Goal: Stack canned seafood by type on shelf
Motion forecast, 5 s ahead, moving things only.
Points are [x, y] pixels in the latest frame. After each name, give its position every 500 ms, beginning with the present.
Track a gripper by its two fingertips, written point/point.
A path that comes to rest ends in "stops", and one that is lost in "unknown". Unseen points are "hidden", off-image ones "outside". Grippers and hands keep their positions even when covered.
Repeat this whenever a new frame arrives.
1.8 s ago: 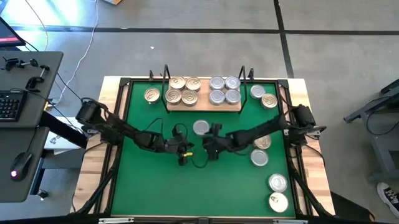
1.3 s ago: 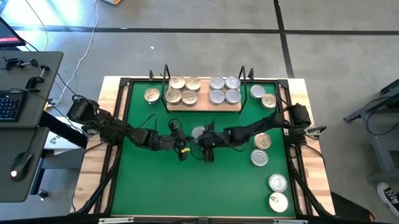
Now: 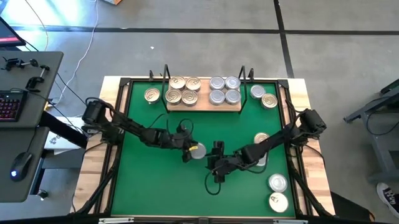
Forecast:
silver can with green label: [198, 151] [199, 151] [199, 151] [199, 151] [198, 152] [199, 149] [199, 148] [198, 152] [196, 158] [195, 162] [196, 162]
robot's left gripper: [198, 143]/[198, 143] [199, 143]/[199, 143] [201, 140]/[201, 140] [201, 142]/[201, 142] [201, 143]/[201, 143] [200, 143]/[200, 143] [201, 141]/[201, 141] [197, 146]/[197, 146] [197, 153]/[197, 153] [195, 150]/[195, 150] [197, 153]/[197, 153]

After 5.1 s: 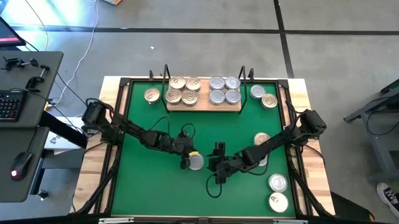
silver can with green label: [196, 162] [205, 145] [207, 137] [201, 148] [199, 151] [199, 151] [199, 150] [199, 150] [199, 148] [198, 149] [197, 155]
robot's left gripper: [198, 153]/[198, 153] [196, 152]/[196, 152] [198, 151]/[198, 151] [200, 142]/[200, 142] [198, 143]/[198, 143] [196, 142]/[196, 142] [198, 145]/[198, 145] [198, 144]/[198, 144] [198, 143]/[198, 143] [197, 141]/[197, 141] [197, 153]/[197, 153]
robot's right gripper: [207, 167]/[207, 157] [206, 165]/[207, 155] [211, 151]/[212, 142] [201, 160]/[200, 151] [209, 167]/[209, 157] stops

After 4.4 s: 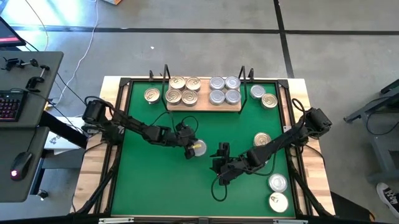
silver can with green label: [198, 147] [197, 154] [196, 160] [196, 164] [196, 164] [198, 160] [203, 155] [208, 149] [213, 144] stops
robot's left gripper: [197, 140]/[197, 140] [197, 148]/[197, 148] [197, 155]/[197, 155] [196, 151]/[196, 151] [197, 154]/[197, 154] [197, 155]/[197, 155] [198, 154]/[198, 154] [197, 154]/[197, 154] [198, 148]/[198, 148] [207, 146]/[207, 146] [206, 151]/[206, 151]
robot's right gripper: [210, 167]/[210, 157] [209, 169]/[209, 159] [209, 169]/[209, 159] [209, 169]/[209, 159] [209, 169]/[209, 159] [209, 169]/[209, 159] [209, 169]/[209, 159] [205, 162]/[206, 152] [222, 155]/[224, 145] [211, 148]/[213, 138] [216, 144]/[219, 135]

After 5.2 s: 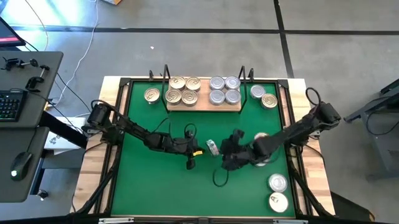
silver can with green label: [213, 147] [212, 146] [210, 144] [210, 133] [218, 98] hidden hidden hidden hidden hidden hidden
robot's left gripper: [206, 151]/[206, 151] [206, 150]/[206, 150] [206, 147]/[206, 147] [193, 148]/[193, 148] [188, 145]/[188, 145] stops
robot's right gripper: [219, 150]/[222, 141] [215, 159]/[221, 150] [208, 149]/[214, 140] [211, 145]/[213, 140] [220, 96]/[222, 91] [228, 82]/[229, 77] [233, 84]/[234, 80] [234, 84]/[235, 78] [233, 86]/[235, 80] [231, 87]/[234, 79] [214, 103]/[218, 94]

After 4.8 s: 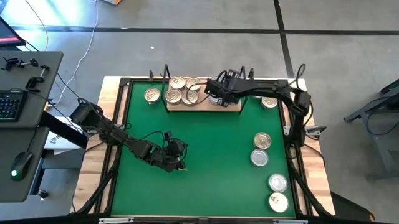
gold can with blue label: [262, 141] [262, 141] [262, 141] hidden hidden hidden hidden [227, 150] [213, 158] [209, 159] [200, 158]
robot's left gripper: [188, 145]/[188, 145] [188, 148]/[188, 148] [191, 150]/[191, 150] [195, 147]/[195, 147] [195, 147]/[195, 147] [195, 147]/[195, 147] [195, 147]/[195, 147] [194, 150]/[194, 150] [198, 156]/[198, 156] [208, 151]/[208, 151] [205, 151]/[205, 151]
robot's right gripper: [226, 89]/[229, 81] [217, 145]/[218, 135] [256, 175]/[260, 166] [257, 163]/[262, 156] [254, 141]/[260, 136] [253, 138]/[258, 133] [262, 139]/[265, 137] [227, 146]/[228, 145] [228, 151]/[228, 149] [218, 162]/[218, 160] [206, 168]/[206, 165]

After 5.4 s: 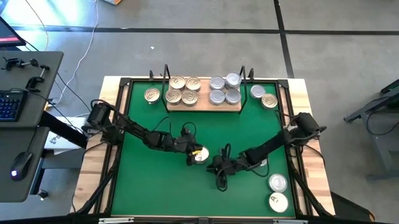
gold can with blue label: [200, 155] [199, 155] [199, 152] [198, 150] [198, 151] [200, 149] [201, 149] [201, 153] [201, 153] [194, 137] [186, 120]
robot's left gripper: [201, 148]/[201, 148] [201, 148]/[201, 148] [201, 145]/[201, 145] [200, 146]/[200, 146] [192, 138]/[192, 138] [191, 145]/[191, 145] [189, 144]/[189, 144] [195, 151]/[195, 158] [203, 146]/[203, 159] [204, 149]/[204, 157] [188, 117]/[191, 124]
robot's right gripper: [206, 170]/[206, 168] [208, 171]/[208, 168] [208, 166]/[206, 155] [205, 156]/[204, 146] [204, 160]/[204, 149] [206, 151]/[203, 137] [204, 155]/[200, 144] [203, 157]/[202, 149] [203, 156]/[202, 148] [204, 158]/[203, 149] [210, 159]/[212, 149]

